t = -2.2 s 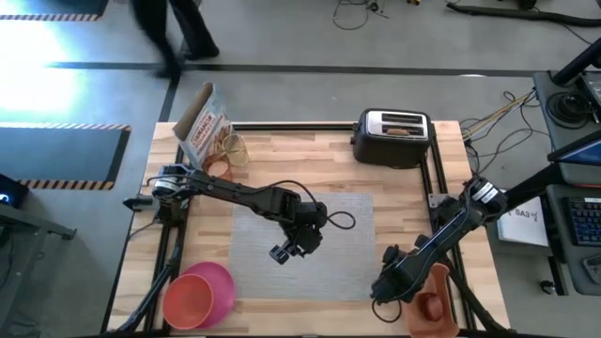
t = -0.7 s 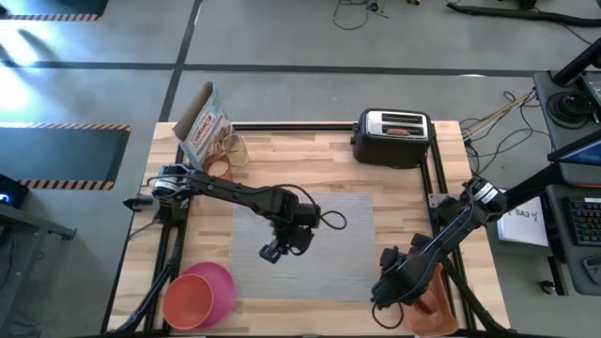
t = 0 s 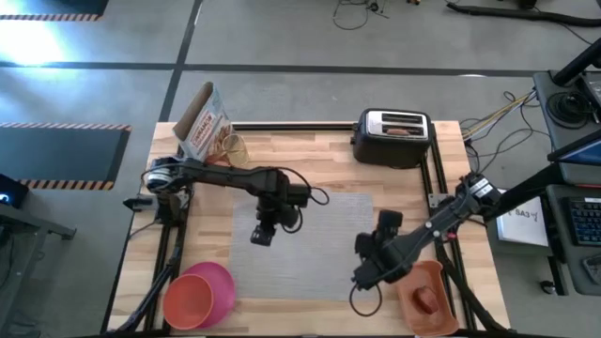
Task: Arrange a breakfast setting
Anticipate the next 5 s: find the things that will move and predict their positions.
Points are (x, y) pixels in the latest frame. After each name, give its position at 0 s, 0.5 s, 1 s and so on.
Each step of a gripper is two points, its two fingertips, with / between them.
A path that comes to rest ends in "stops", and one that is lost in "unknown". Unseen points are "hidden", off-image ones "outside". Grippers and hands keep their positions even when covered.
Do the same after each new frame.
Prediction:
orange bowl: (188, 301) (188, 301) (188, 301) (188, 301) (189, 301) (190, 299) (189, 300) (189, 303) (204, 295) (234, 267) (255, 249)
robot's left gripper: (269, 231)/(267, 238) (258, 222)/(258, 229) (208, 245)/(210, 253) (199, 267)/(198, 272) (204, 275)/(203, 281) (205, 272)/(204, 280) (207, 274)/(207, 281) (205, 279)/(204, 280) (199, 281)/(199, 281) (242, 243)/(242, 243) (266, 228)/(266, 228)
robot's right gripper: (381, 243)/(383, 232) (370, 223)/(371, 213) (360, 222)/(361, 212) (350, 225)/(352, 215) (346, 227)/(349, 216) (343, 227)/(346, 217) stops

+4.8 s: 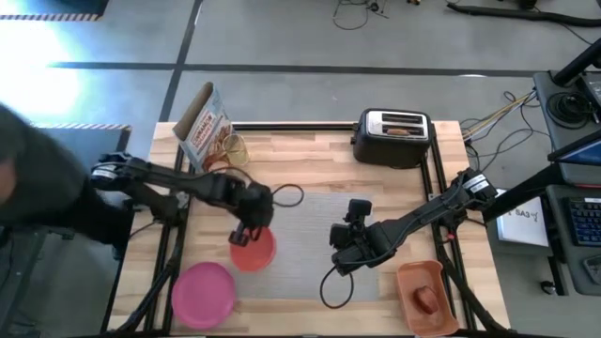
orange bowl: (253, 248) (258, 252) (257, 251) (257, 251) (257, 250) (259, 253) (276, 250) stops
robot's left gripper: (262, 225)/(262, 225) (271, 231)/(271, 231) (272, 229)/(270, 232) (269, 226)/(265, 231) (276, 231)/(272, 236) (274, 235)/(274, 236) (282, 230)/(282, 230) (286, 230)/(286, 230) (286, 230)/(286, 231) (285, 229)/(285, 231) (284, 224)/(283, 233)

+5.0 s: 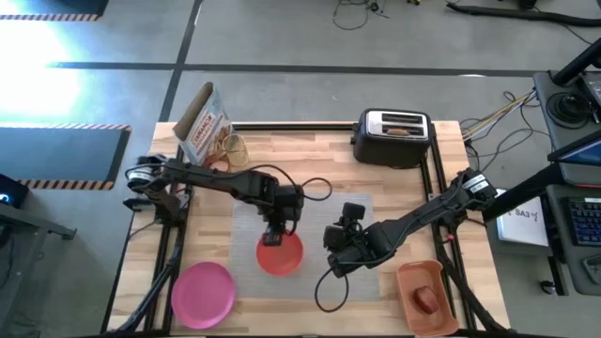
pink plate: (204, 295) (204, 295) (204, 295) (203, 293) (208, 298) (214, 305) (224, 307) (244, 302) (259, 292) (266, 284) (269, 284)
robot's left gripper: (284, 224)/(283, 233) (240, 237)/(241, 247) (222, 256)/(222, 265) (224, 259)/(223, 269) (224, 270)/(224, 270) (217, 276)/(217, 276) (220, 277)/(220, 277) (241, 274)/(241, 274) (251, 262)/(251, 262) (255, 255)/(255, 255) (261, 252)/(261, 252)
robot's right gripper: (333, 236)/(335, 225) (330, 237)/(333, 226) (330, 237)/(332, 226) (329, 237)/(332, 226) (327, 238)/(329, 227) (326, 238)/(329, 227) (321, 239)/(322, 228) (311, 243)/(314, 231) (299, 258)/(302, 247) (296, 264)/(301, 256) (294, 264)/(300, 258)

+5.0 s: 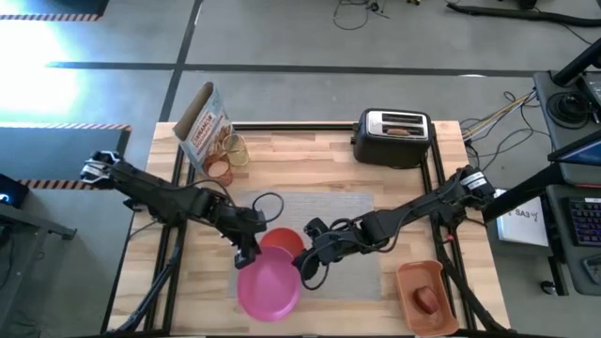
orange bowl: (281, 251) (281, 251) (281, 251) (286, 251) (294, 253) (298, 254) (284, 257) (279, 258) stops
pink plate: (269, 284) (274, 280) (278, 279) (291, 272) (310, 259) (327, 246) (330, 237) (332, 237) (333, 243) (333, 249) (333, 251)
robot's left gripper: (261, 252)/(261, 252) (272, 244)/(272, 244) (273, 243)/(273, 243) (273, 239)/(272, 245) (277, 244)/(276, 251) (273, 250)/(272, 258) (266, 243)/(265, 251) (261, 251)/(259, 260) (251, 243)/(251, 252) (244, 227)/(245, 235) (239, 207)/(241, 214)
robot's right gripper: (294, 264)/(300, 258) (297, 264)/(300, 261) (302, 261)/(302, 261) (312, 256)/(312, 256) (349, 233)/(349, 233) (343, 230)/(343, 230) (346, 227)/(346, 227) (370, 219)/(370, 219) (359, 233)/(359, 233) (352, 231)/(354, 230) (351, 226)/(356, 220)

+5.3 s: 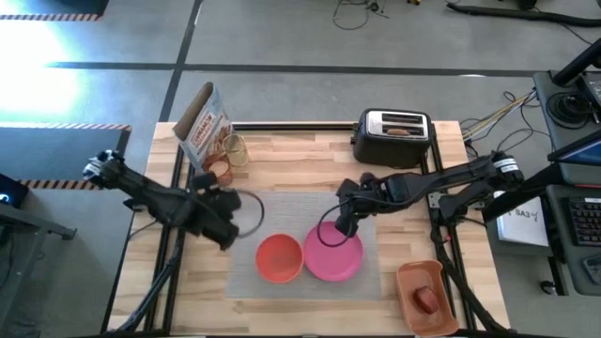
robot's left gripper: (229, 195)/(232, 202) (220, 179)/(224, 185) (224, 165)/(228, 170) (227, 171)/(231, 175) (225, 168)/(229, 173) (223, 168)/(227, 173) (219, 170)/(225, 176) (222, 173)/(223, 175) (222, 176)/(222, 176) (236, 174)/(236, 174) (262, 190)/(262, 190)
robot's right gripper: (341, 209)/(345, 202) (335, 203)/(338, 196) stops

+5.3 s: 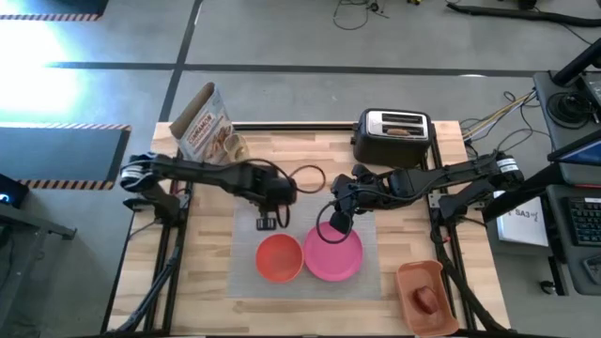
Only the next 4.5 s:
robot's left gripper: (275, 202)/(275, 202) (289, 217)/(289, 217) (292, 224)/(292, 225) (291, 224)/(291, 226) (295, 218)/(294, 224) (271, 197)/(271, 205) (240, 171)/(242, 182) (236, 154)/(239, 163) (237, 148)/(240, 157) (237, 148)/(240, 157)

